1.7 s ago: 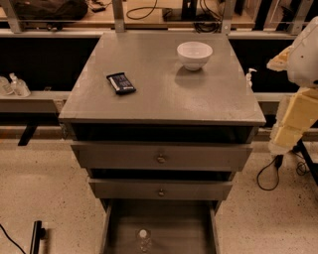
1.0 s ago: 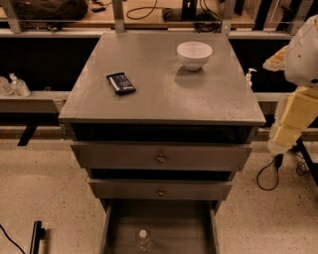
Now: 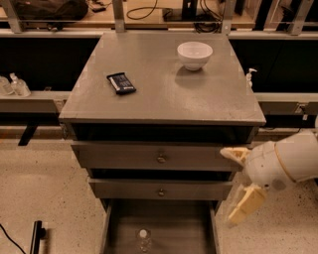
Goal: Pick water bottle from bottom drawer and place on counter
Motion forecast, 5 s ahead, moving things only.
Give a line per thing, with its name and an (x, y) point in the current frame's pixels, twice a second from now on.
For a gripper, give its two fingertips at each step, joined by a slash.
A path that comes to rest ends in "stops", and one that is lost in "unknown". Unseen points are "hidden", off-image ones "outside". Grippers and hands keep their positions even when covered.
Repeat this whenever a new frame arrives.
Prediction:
robot gripper: (221, 151)/(229, 225) (221, 154)/(223, 222) (217, 157)/(212, 224) (210, 158)/(201, 227) (201, 158)/(193, 227) (186, 160)/(177, 222) (180, 166)/(173, 226) (178, 174)/(173, 235) (175, 185)/(175, 245) (173, 190)/(176, 250) (173, 200)/(174, 252)

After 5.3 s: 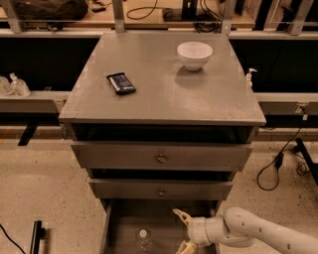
clear plastic water bottle: (144, 241) (144, 241) (144, 241) (144, 241) (144, 241) (144, 240) (144, 239) (144, 234) (145, 230) (146, 223) (148, 213)
robot gripper: (173, 210)/(173, 252) (173, 209)/(168, 252) (168, 210)/(161, 252) (162, 210)/(154, 252) (156, 211)/(147, 252) (151, 212)/(141, 252) (145, 216)/(138, 245) (142, 220)/(138, 237) (143, 218)/(139, 234) (145, 210)/(141, 228) (145, 198)/(143, 219)

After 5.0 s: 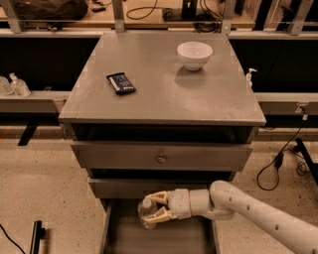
clear plastic water bottle: (148, 213) (145, 206) (145, 204) (144, 192) (146, 170) (150, 139) (161, 90) (163, 84) (166, 72) (170, 57) (177, 55)
robot gripper: (145, 198)/(143, 219) (141, 190)/(140, 214) (140, 188)/(140, 212) (138, 175)/(138, 202) (139, 151)/(140, 181) (145, 117)/(143, 149) (157, 63)/(151, 98) (160, 57)/(153, 91) (165, 46)/(155, 76) (171, 33)/(158, 57) (180, 34)/(166, 51)

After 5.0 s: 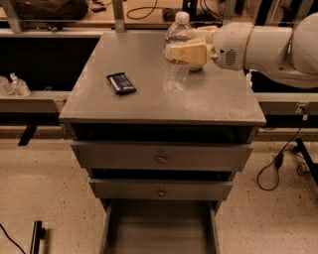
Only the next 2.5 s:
clear plastic water bottle: (177, 55) (181, 62) (185, 70) (190, 75) stops
robot gripper: (180, 34)/(166, 51) (185, 43)/(169, 56) (189, 51)/(174, 63) (194, 55)/(174, 73) (202, 51)/(169, 81) (209, 48)/(167, 86)

